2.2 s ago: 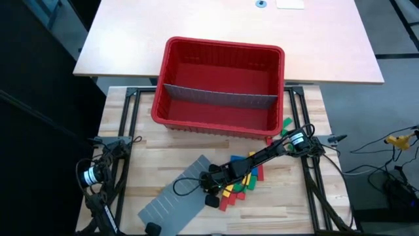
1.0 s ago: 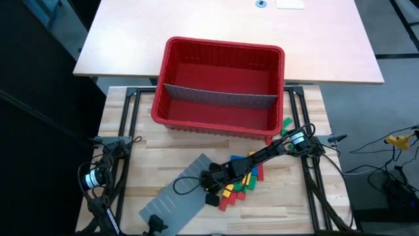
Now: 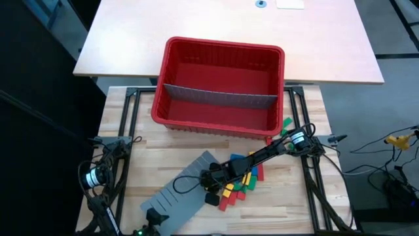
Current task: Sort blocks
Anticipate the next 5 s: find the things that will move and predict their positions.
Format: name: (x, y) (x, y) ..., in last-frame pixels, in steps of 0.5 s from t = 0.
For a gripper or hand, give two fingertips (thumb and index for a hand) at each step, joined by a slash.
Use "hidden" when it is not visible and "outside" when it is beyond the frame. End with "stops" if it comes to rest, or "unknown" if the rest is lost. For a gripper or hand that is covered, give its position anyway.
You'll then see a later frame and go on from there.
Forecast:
grey slotted divider panel: (185, 195) (187, 193) (185, 186) (181, 183) (189, 186) (193, 190) (194, 189) (195, 169) (191, 145) (186, 133) (182, 124)
left gripper: (170, 216)/(166, 223) (168, 221)/(167, 223) (168, 212)/(167, 214) (165, 208)/(164, 210) (167, 210)/(165, 211) (166, 211)/(165, 212) (166, 201)/(164, 203) (165, 175)/(164, 178) (161, 151)/(161, 153) (155, 138)/(155, 141) (149, 128)/(149, 131)
right gripper: (201, 184)/(200, 182) (201, 184)/(200, 181) (196, 180)/(195, 178) (188, 169)/(187, 166) (187, 161)/(186, 158) (192, 157)/(192, 152) (196, 149)/(197, 135) (210, 138)/(212, 124) (215, 139)/(217, 125) (218, 134)/(220, 120) (221, 124)/(224, 110)

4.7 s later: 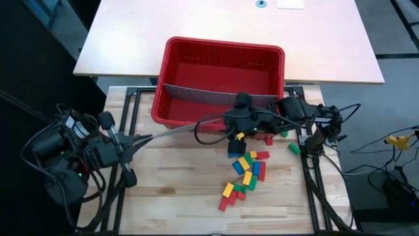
grey slotted divider panel: (184, 129) (181, 120) (179, 111) (177, 108) (177, 108) (177, 108) (177, 108) (177, 108) (176, 106) (177, 103) (180, 99)
left gripper: (153, 135)/(153, 138) (146, 124)/(147, 127) (143, 119)/(144, 121) (142, 117)/(143, 119) (142, 117)/(143, 119) (142, 117)/(143, 119) (142, 116)/(143, 119) (141, 115)/(143, 118) (141, 115)/(142, 118) (143, 115)/(144, 117) (147, 115)/(149, 118)
right gripper: (220, 131)/(223, 117) (222, 119)/(225, 106) (216, 110)/(221, 98) (213, 107)/(218, 94) (212, 106)/(216, 94) (211, 106)/(215, 94) (212, 105)/(216, 93) (211, 103)/(214, 95) (207, 102)/(209, 98) (210, 99)/(211, 97) (218, 92)/(219, 90)

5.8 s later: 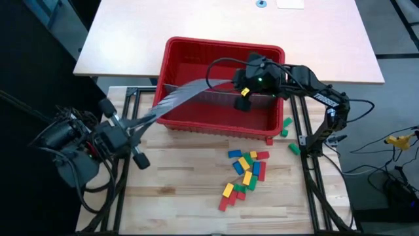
grey slotted divider panel: (185, 94) (181, 88) (202, 85) (239, 84) (253, 80) (252, 75) (257, 81) (260, 86) (257, 87) (250, 90) (242, 92)
left gripper: (155, 115)/(156, 118) (148, 102)/(155, 114) (144, 94)/(154, 111) (142, 90)/(155, 108) (142, 87)/(156, 107) stops
right gripper: (231, 83)/(232, 81) (233, 81)/(234, 79) (238, 77)/(239, 75) (244, 73)/(245, 71) (246, 67)/(246, 65) (243, 60)/(244, 58) (246, 66)/(247, 64) (251, 73)/(252, 71) (255, 76)/(255, 74) (254, 77)/(257, 71) (254, 76)/(259, 66)

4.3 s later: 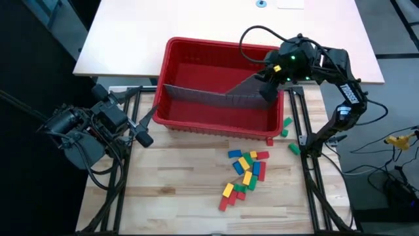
grey slotted divider panel: (253, 89) (245, 92) (239, 93) stops
left gripper: (143, 86)/(158, 105) (143, 86)/(157, 105) (142, 86)/(157, 105) (141, 89)/(156, 106) (140, 90)/(154, 107) (137, 89)/(149, 103) (136, 90)/(147, 102) (137, 92)/(150, 105) (151, 105)/(161, 119) (173, 99)/(177, 114) (175, 84)/(180, 97)
right gripper: (254, 77)/(256, 73) (254, 76)/(258, 68) (256, 71)/(261, 61) (254, 76)/(258, 66) (242, 99)/(244, 91) (249, 107)/(251, 99) (256, 114)/(258, 108) (262, 119)/(263, 113) (261, 120)/(263, 115) (263, 124)/(265, 119) (264, 128)/(265, 123)

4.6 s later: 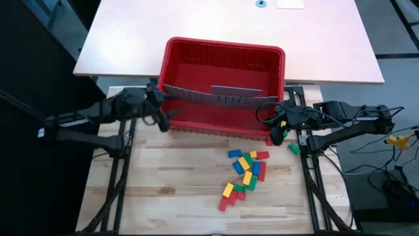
left gripper: (177, 97)/(180, 112) (175, 80)/(180, 94) (173, 64)/(180, 75) (170, 47)/(179, 56) (171, 41)/(181, 42) (171, 37)/(181, 33) (170, 37)/(179, 30) (169, 38)/(177, 29) (169, 42)/(176, 36) (168, 48)/(174, 44) (166, 56)/(173, 54)
right gripper: (264, 125)/(265, 120) (264, 128)/(265, 124) (263, 132)/(265, 128) (263, 136)/(264, 132) (262, 137)/(263, 134) (261, 140)/(262, 136) (261, 142)/(261, 140) (260, 144)/(261, 142) (260, 141)/(261, 138) (261, 136)/(262, 133) (263, 133)/(265, 129)
human hand: outside outside outside outside outside (170, 189)/(137, 181) (162, 188)/(138, 180) (156, 188)/(140, 179) (157, 193)/(141, 183) (154, 203)/(140, 192) outside

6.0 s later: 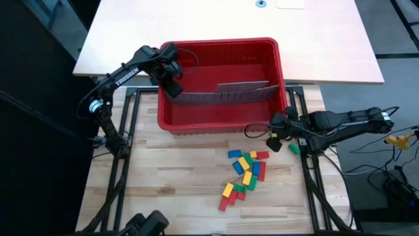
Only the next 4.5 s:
grey slotted divider panel: (241, 90) (240, 91) (234, 93) (225, 97) (225, 100) (225, 103) (225, 104) (225, 104) (230, 104) (234, 104)
red plastic bin: (221, 86) (219, 88) (213, 91) (207, 95) (207, 97) (207, 98) (208, 98) (208, 98) (210, 99) (212, 100)
curved grey slotted divider: (222, 98) (220, 100) (216, 104) (210, 108) (211, 108) (211, 109) (212, 110) (212, 110) (214, 112) (216, 113)
left gripper: (165, 73)/(174, 73) (162, 78)/(170, 78) (153, 85)/(161, 85) (145, 89)/(153, 89) (148, 81)/(156, 79) (150, 74)/(158, 69) (152, 69)/(160, 62) stops
right gripper: (268, 128)/(270, 124) (268, 128)/(270, 123) (268, 128)/(270, 123) (268, 127)/(270, 122) (268, 126)/(271, 122) (268, 126)/(271, 121) (268, 126)/(271, 121) (268, 129)/(272, 124) (272, 127)/(276, 122) (276, 125)/(279, 120)

